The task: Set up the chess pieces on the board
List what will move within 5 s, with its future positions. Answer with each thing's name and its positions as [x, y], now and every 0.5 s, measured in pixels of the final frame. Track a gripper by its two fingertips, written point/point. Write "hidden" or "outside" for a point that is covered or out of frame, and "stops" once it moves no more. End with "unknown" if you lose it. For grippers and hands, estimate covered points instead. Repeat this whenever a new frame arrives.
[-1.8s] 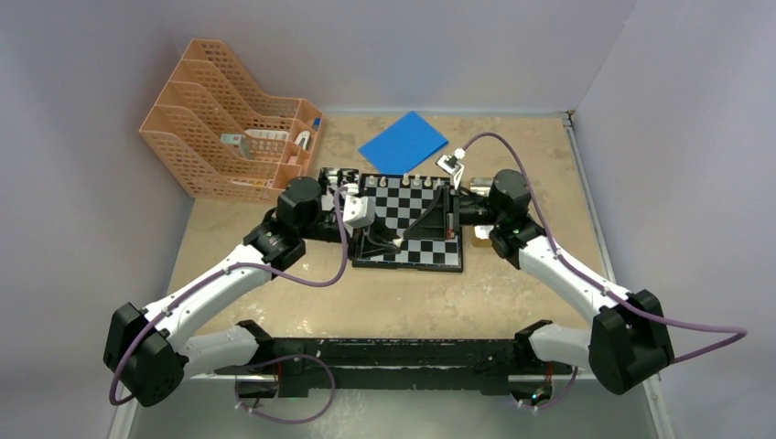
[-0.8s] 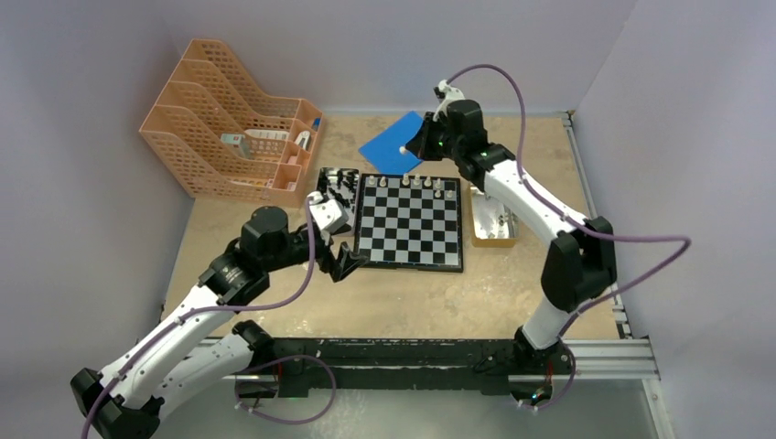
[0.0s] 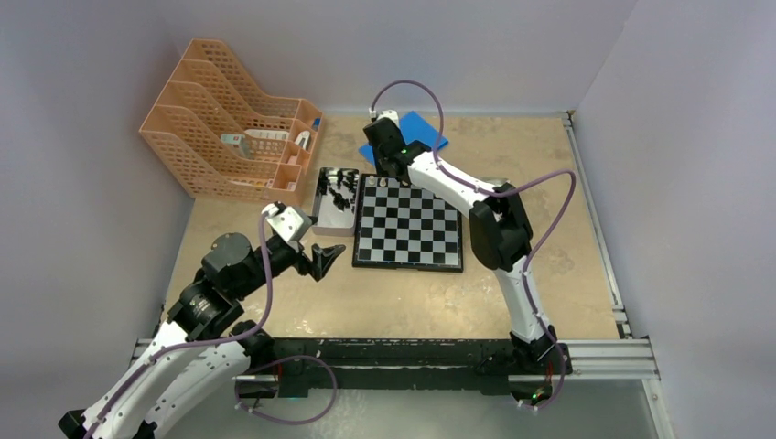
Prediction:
robot's left gripper: [319, 218]/[344, 244] [318, 218]/[344, 243] [318, 218]/[344, 244] [319, 218]/[344, 244] [320, 219]/[345, 245] [320, 219]/[345, 245] [320, 219]/[345, 245] [328, 228]/[356, 249] [336, 234]/[361, 254] [338, 242]/[360, 263] [338, 243]/[360, 265]
robot's right gripper: [389, 166]/[389, 166] [392, 169]/[393, 169] [392, 180]/[394, 179] [395, 176]/[396, 176] [394, 177]/[398, 176] [393, 177]/[397, 176] [392, 176]/[398, 175] [407, 157]/[415, 156] [479, 180]/[487, 181] [500, 203]/[507, 205] [500, 208]/[507, 211]

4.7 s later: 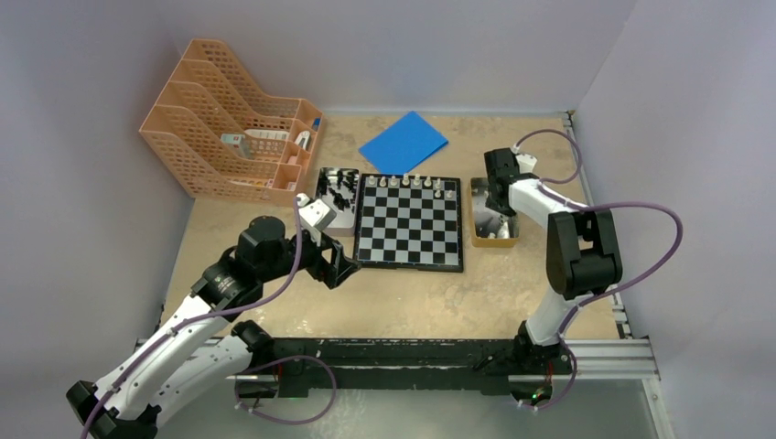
white pawn: [502, 219] [502, 219] [502, 219] [502, 218] hidden [423, 192] [406, 207] [399, 213] [394, 211] stops
robot's left gripper: [338, 242]/[360, 264] [338, 243]/[360, 265] [338, 243]/[359, 263] [342, 248]/[360, 264] [358, 253]/[373, 263] [363, 212]/[372, 215] [374, 209]/[377, 210] [383, 203]/[385, 202] [388, 205]/[389, 205] stops
robot's right gripper: [500, 207]/[507, 210] [500, 211]/[507, 214] [500, 210]/[505, 212] [502, 207]/[506, 209] [493, 186]/[497, 187] [422, 194]/[426, 193] [402, 211]/[405, 207] [396, 216]/[399, 212] [391, 214]/[393, 210] stops

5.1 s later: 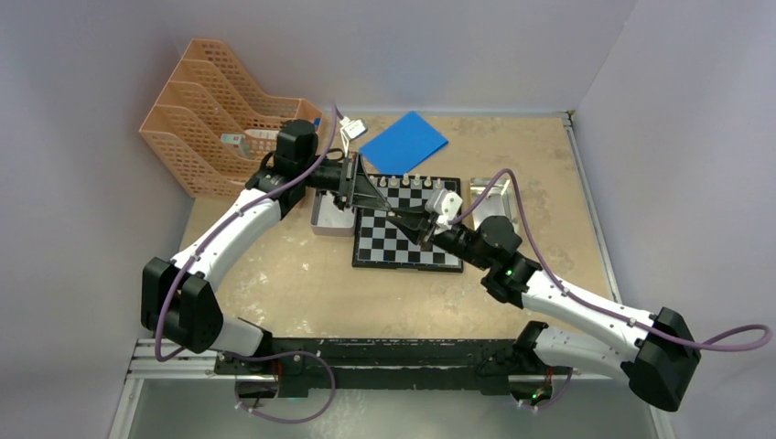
white pawn: [390, 212] [390, 212] [391, 211] [389, 190] hidden hidden hidden hidden hidden hidden hidden
robot's left gripper: [391, 206]/[391, 206] [390, 205]/[391, 206] [392, 204]/[392, 205] [388, 186]/[389, 187] [389, 189]/[391, 191] [376, 191]/[378, 192] [373, 191]/[376, 192] stops
robot's right gripper: [387, 214]/[389, 210] [385, 215]/[388, 209] [385, 223]/[396, 205] [404, 230]/[430, 205] [423, 217]/[455, 207] [429, 215]/[462, 209] [428, 215]/[461, 209] [421, 217]/[454, 209] [421, 217]/[453, 209] [420, 217]/[453, 209] [412, 221]/[444, 211]

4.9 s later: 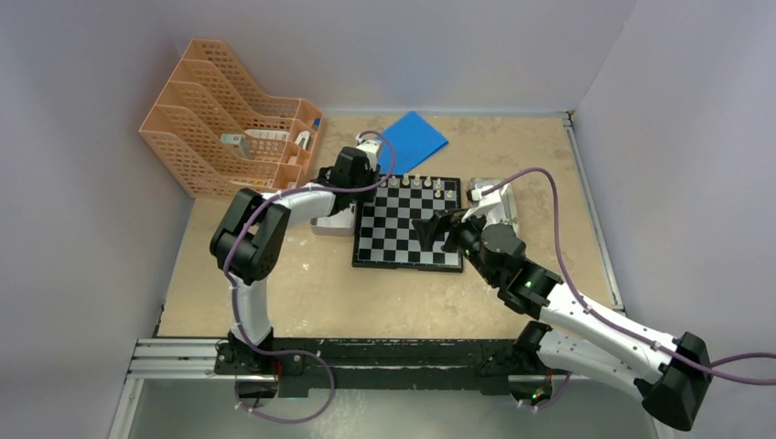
robot's left gripper: [368, 188]/[375, 190] [370, 169]/[382, 173] [348, 175]/[368, 186] [348, 218]/[364, 232] [349, 217]/[364, 231] [349, 217]/[364, 231] [348, 217]/[364, 231] [348, 217]/[364, 231] [349, 217]/[363, 230] [354, 215]/[367, 223] [373, 202]/[379, 204]
robot's right gripper: [414, 219]/[446, 210] [411, 215]/[445, 209] [453, 186]/[479, 189] [488, 194]/[494, 195] [489, 187]/[498, 187] [485, 189]/[493, 188] [483, 190]/[493, 190] [483, 193]/[490, 193] [485, 196]/[489, 196] [478, 173]/[482, 173] [407, 202]/[410, 199]

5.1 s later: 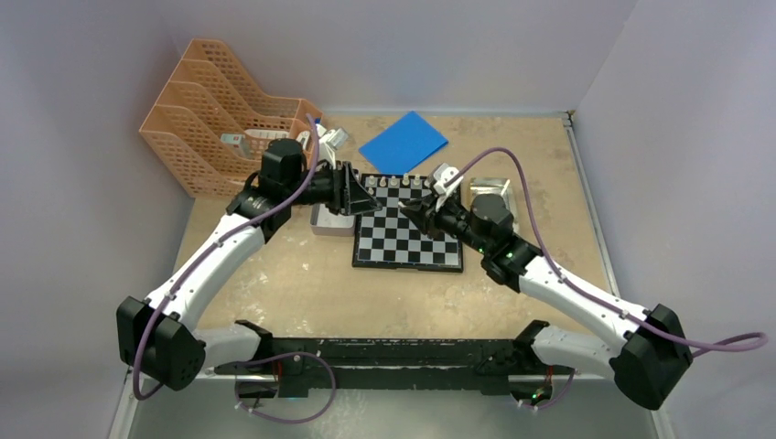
white pawn: [401, 205] [396, 203] [396, 203] [396, 204] [396, 204] [395, 205] [393, 207] [393, 207] [393, 205] [392, 189] hidden
robot's left gripper: [375, 203]/[381, 205] [387, 203]/[390, 204] [391, 202]/[394, 202] [393, 203]/[394, 203] [392, 203]/[393, 203] [391, 205]/[392, 205] [390, 203]/[392, 203] [390, 205]/[391, 205] [390, 203]/[391, 204] [389, 183]/[390, 184] [394, 184]/[395, 185]
robot's right gripper: [402, 205]/[405, 202] [396, 204]/[398, 200] [394, 205]/[396, 201] [393, 206]/[396, 202] [392, 207]/[394, 203] [390, 209]/[392, 205] [387, 213]/[389, 209] [389, 210]/[391, 207] [390, 214]/[395, 206] [400, 228]/[425, 205] [421, 216]/[452, 203]

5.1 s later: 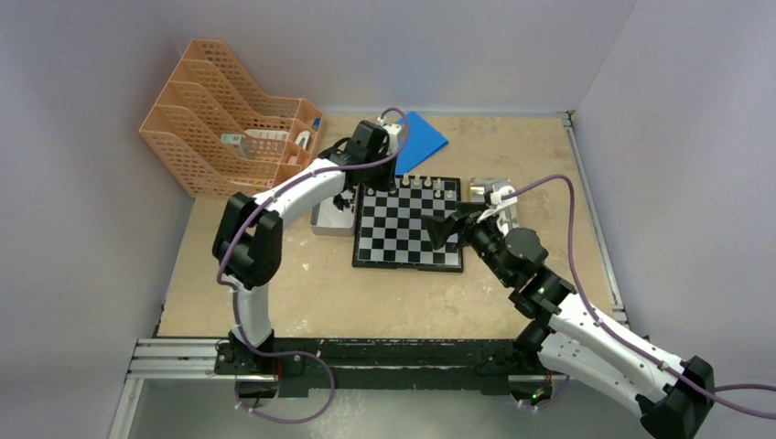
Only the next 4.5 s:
robot's left gripper: [392, 186]/[394, 186] [387, 189]/[389, 190] [382, 187]/[384, 188] [382, 188]/[384, 188] [382, 185]/[386, 187] [381, 172]/[393, 176] [355, 199]/[375, 207] [347, 218]/[366, 230] stops
robot's right gripper: [423, 215]/[454, 203] [422, 216]/[454, 205] [424, 215]/[456, 204] [424, 214]/[456, 204] [423, 215]/[456, 205] [420, 205]/[454, 199] [449, 191]/[479, 192] [490, 194]/[501, 196] [491, 205]/[500, 207] [480, 183]/[488, 186]

